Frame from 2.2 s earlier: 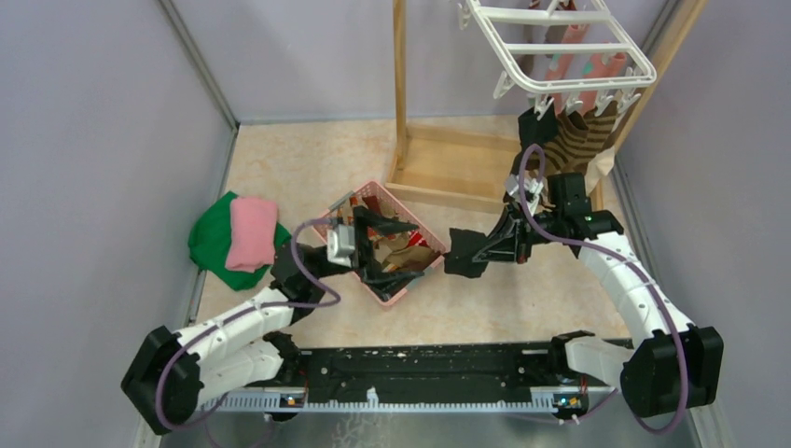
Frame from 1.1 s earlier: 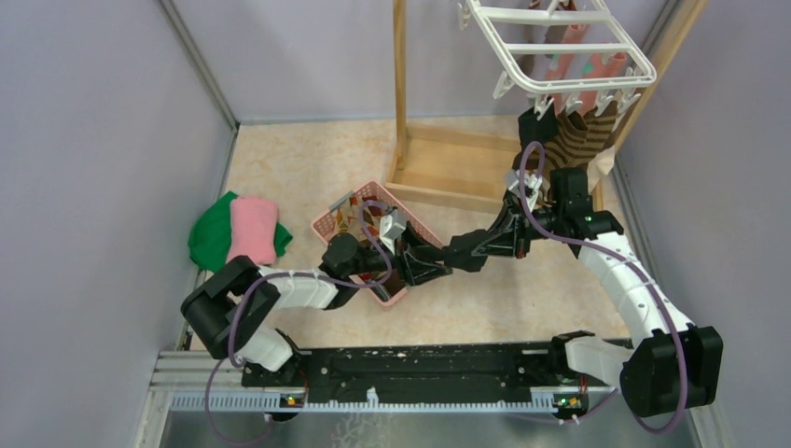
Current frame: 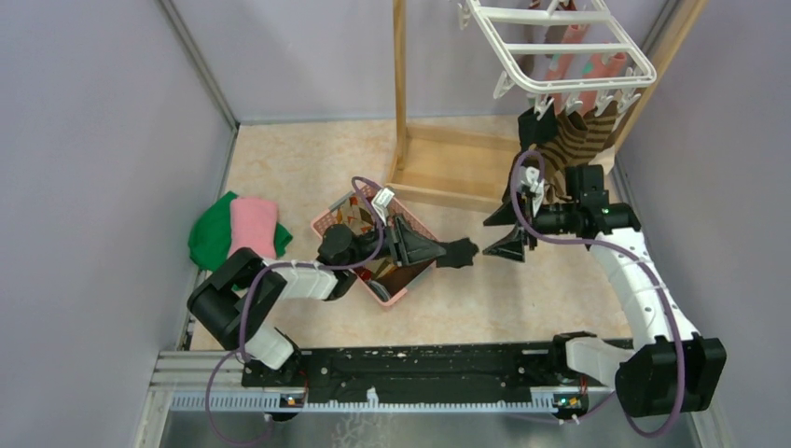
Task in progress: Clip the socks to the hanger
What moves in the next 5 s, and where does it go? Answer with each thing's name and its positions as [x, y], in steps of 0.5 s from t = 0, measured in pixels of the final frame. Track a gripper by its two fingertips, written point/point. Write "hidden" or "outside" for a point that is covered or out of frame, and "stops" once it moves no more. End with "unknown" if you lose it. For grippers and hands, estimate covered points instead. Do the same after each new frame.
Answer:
black sock: [456, 252] [465, 252] [467, 257] [468, 263] [473, 272] [475, 274] [474, 279] [472, 280] [467, 280] [467, 275] [471, 270]
robot's left gripper: [447, 250]/[447, 250] [457, 233]/[457, 233] [467, 235]/[467, 235] [463, 239]/[462, 232] [438, 230]/[440, 268] [451, 246]/[452, 281] [466, 261]/[466, 279] [468, 266]/[468, 266] [460, 264]/[460, 264] [460, 254]/[460, 254] [444, 235]/[448, 247]
robot's right gripper: [482, 250]/[483, 224] [488, 273]/[482, 234] [475, 259]/[473, 244] [476, 248]/[476, 247] [477, 255]/[477, 253] [478, 261]/[478, 260] [478, 264]/[478, 263] [480, 272]/[477, 256] [479, 273]/[475, 249] [477, 265]/[475, 256] [476, 259]/[476, 258]

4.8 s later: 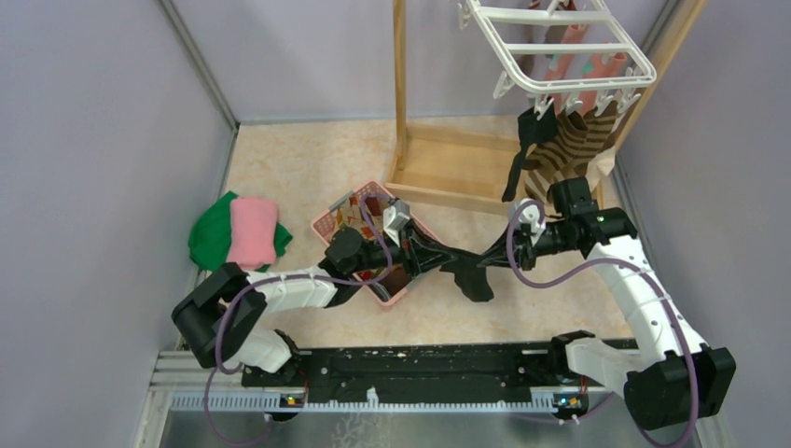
black sock: [471, 274] [472, 264] [473, 260] [477, 256] [474, 225] [467, 191] [474, 182] [477, 183] [478, 189] [489, 201] [497, 212]
robot's left gripper: [457, 253]/[457, 254] [421, 205]/[430, 234] [444, 204]/[445, 237] [474, 228]/[473, 237] [464, 196]/[464, 196] [463, 155]/[463, 155] [465, 144]/[465, 144] [466, 143]/[466, 143] [461, 141]/[463, 150] [434, 131]/[443, 162] [466, 107]/[469, 128]
robot's right gripper: [476, 261]/[476, 260] [479, 252]/[479, 251] [484, 243]/[484, 242] [483, 243]/[483, 242] [486, 221]/[484, 192] [482, 182]/[482, 151] [480, 176]/[478, 146] [477, 166]/[476, 149] [478, 160]/[478, 159] [503, 182]/[503, 181] [502, 188]/[502, 187]

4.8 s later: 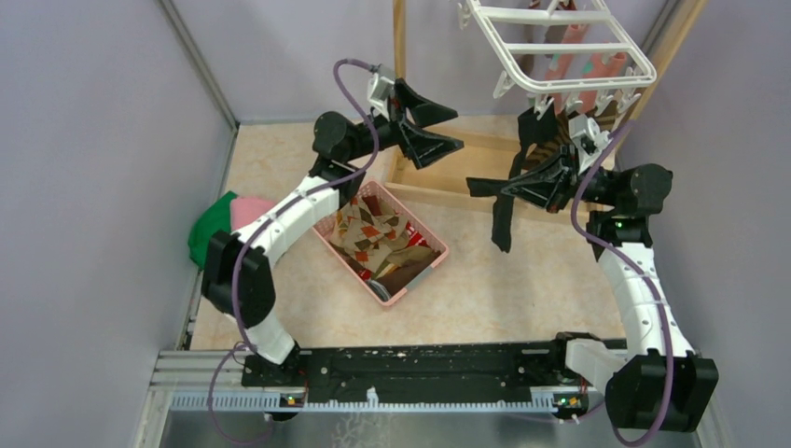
black sock: [497, 208] [498, 217] [499, 218] [501, 218] [501, 220] [509, 215] [539, 199] [570, 182] [596, 162] [601, 148] [600, 173]
black sock: [530, 145] [530, 145] [530, 145] [530, 145] [530, 145] [532, 145] [539, 144] [546, 144] [543, 154] [522, 147] [536, 160]
robot's left gripper: [456, 114]/[462, 141] [476, 89]/[478, 106] [484, 102]/[482, 119] [466, 101]/[462, 121] [448, 70]/[460, 95] [460, 42]/[470, 63] [457, 63]/[469, 90] [436, 112]/[449, 139] [441, 139]/[450, 167] [467, 142]/[474, 170] [526, 166]/[532, 188]
robot's right gripper: [502, 186]/[502, 185] [502, 189]/[502, 188] [503, 191]/[503, 190] [503, 191]/[503, 190] [502, 191]/[502, 190] [502, 194]/[502, 193] [515, 161]/[515, 160] [576, 144]/[577, 144] [615, 125]/[616, 125] [619, 113]/[620, 114] [612, 143]/[613, 143]

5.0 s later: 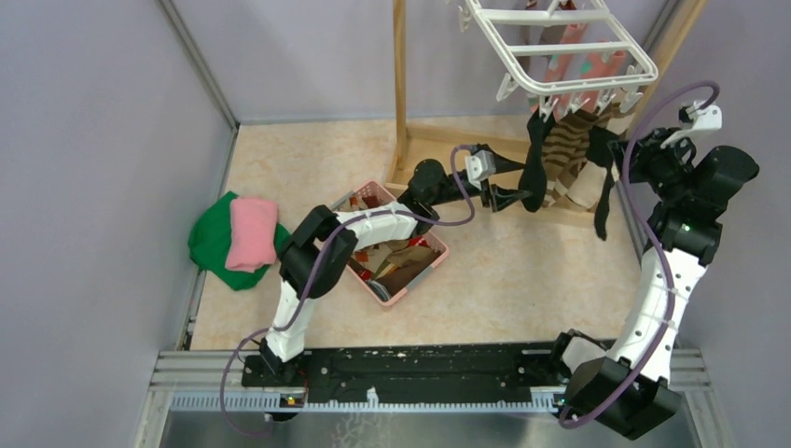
black sock: [602, 171] [578, 199] [578, 204] [585, 201] [571, 197] [554, 205] [549, 217] [541, 217] stops
black sock: [535, 161] [552, 152] [571, 144] [570, 146] [535, 148] [530, 151] stops
robot's left gripper: [524, 165]/[530, 190] [558, 159]/[558, 159] [594, 167]/[594, 167] [603, 177]/[605, 184] [534, 178]/[545, 202] [482, 167]/[496, 200] [462, 104]/[476, 131] [480, 93]/[482, 110] [497, 83]/[491, 97] [511, 78]/[502, 93] [513, 79]/[506, 92]
robot's right gripper: [613, 141]/[614, 141] [591, 172]/[592, 172] [587, 176]/[588, 176] [587, 162]/[588, 162] [582, 169]/[583, 169] [568, 183]/[569, 182] [557, 193]/[558, 192] [553, 195]/[554, 195] stops

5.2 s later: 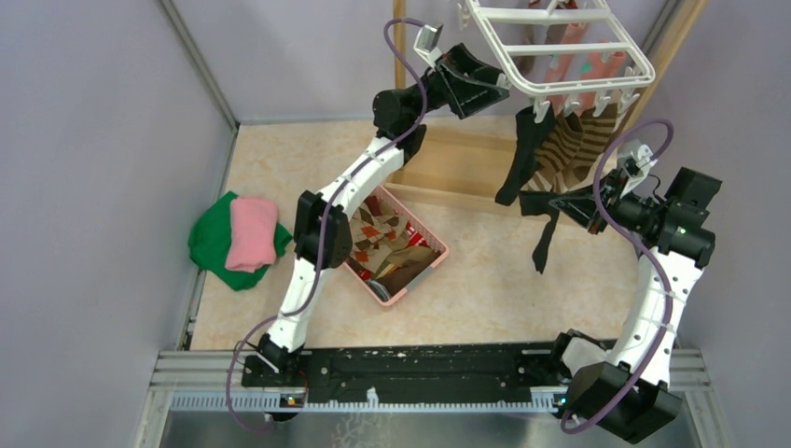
black sock: [525, 150] [523, 149] [523, 149] [522, 149] [522, 150] [530, 149] [549, 147] [566, 145] stops
robot's left gripper: [514, 76]/[507, 90] [516, 75]/[509, 87] [516, 77]/[511, 85] [517, 76]/[511, 88] [515, 82]/[512, 88] [534, 102]/[534, 105] [577, 93]/[580, 98] [573, 105]/[578, 114] [552, 119]/[561, 136] [508, 130]/[514, 157] [488, 184]/[487, 222]
robot's right gripper: [551, 198]/[551, 198] [550, 199]/[550, 198] [550, 199]/[550, 198] [550, 199]/[550, 198] [550, 199]/[550, 199] [550, 200]/[551, 200] [553, 198]/[554, 197] [554, 198]/[554, 197] [554, 198]/[555, 197] [551, 204]/[551, 204] [542, 212]/[543, 211]

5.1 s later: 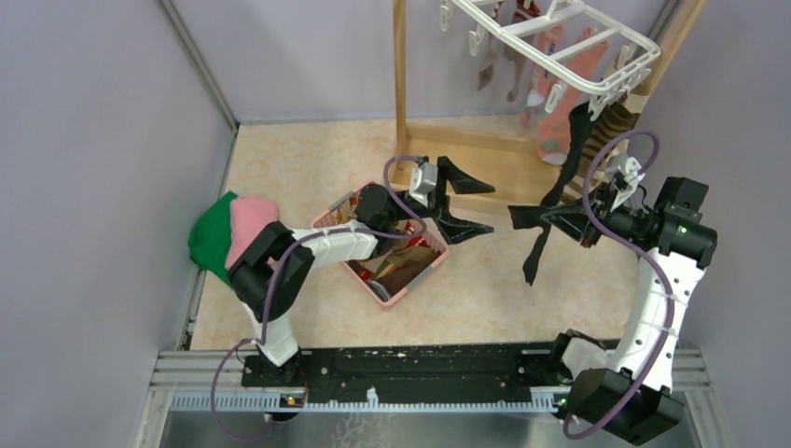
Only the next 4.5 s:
black sock: [531, 233] [531, 229] [533, 229] [534, 228] [525, 232] [495, 226] [501, 218] [511, 210] [513, 205] [525, 210]
robot's left gripper: [494, 190]/[493, 227] [508, 200]/[510, 225] [522, 199]/[523, 220] [526, 203]/[526, 212] [513, 203]/[513, 203] [491, 195]/[491, 195] [511, 197]/[511, 197] [520, 188]/[520, 188] [525, 182]/[525, 182] [533, 181]/[533, 181]
robot's right gripper: [542, 212]/[542, 212] [542, 208]/[542, 207] [543, 206]/[543, 205] [543, 205]/[543, 204] [543, 206]/[554, 184] [541, 211]/[560, 171] [527, 233]/[544, 197] [532, 217]/[549, 180] [534, 208]/[551, 174] [532, 202]/[547, 173]

